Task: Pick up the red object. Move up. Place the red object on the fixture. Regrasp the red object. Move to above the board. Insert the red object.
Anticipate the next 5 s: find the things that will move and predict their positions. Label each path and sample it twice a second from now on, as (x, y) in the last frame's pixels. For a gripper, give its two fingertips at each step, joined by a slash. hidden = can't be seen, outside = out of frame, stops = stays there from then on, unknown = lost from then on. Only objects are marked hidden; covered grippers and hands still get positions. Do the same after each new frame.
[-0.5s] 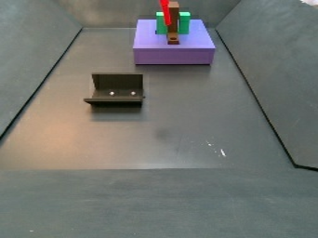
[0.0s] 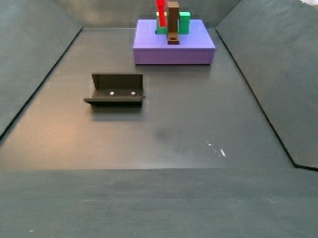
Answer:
red peg: (160, 6) (158, 5) (156, 3) (157, 9) (157, 16) (157, 23) (158, 21) (159, 17) (163, 16) (169, 16) (172, 18)
gripper: outside outside outside outside outside (145, 10)/(157, 8) (146, 8)/(156, 5) (149, 6)/(156, 1) (153, 3)/outside (162, 4)/outside (160, 7)/(167, 1)

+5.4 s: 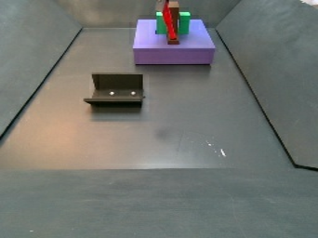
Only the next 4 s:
red peg: (168, 20) (168, 20) (171, 23) (174, 25) stops
gripper: (157, 10)/(164, 4) (157, 10)/(164, 4) (157, 15)/(164, 9) (164, 21)/(171, 15) (175, 20)/(181, 15) (171, 18)/(177, 13) (164, 17)/(170, 14) (170, 21)/(176, 18) (168, 22)/(174, 18)

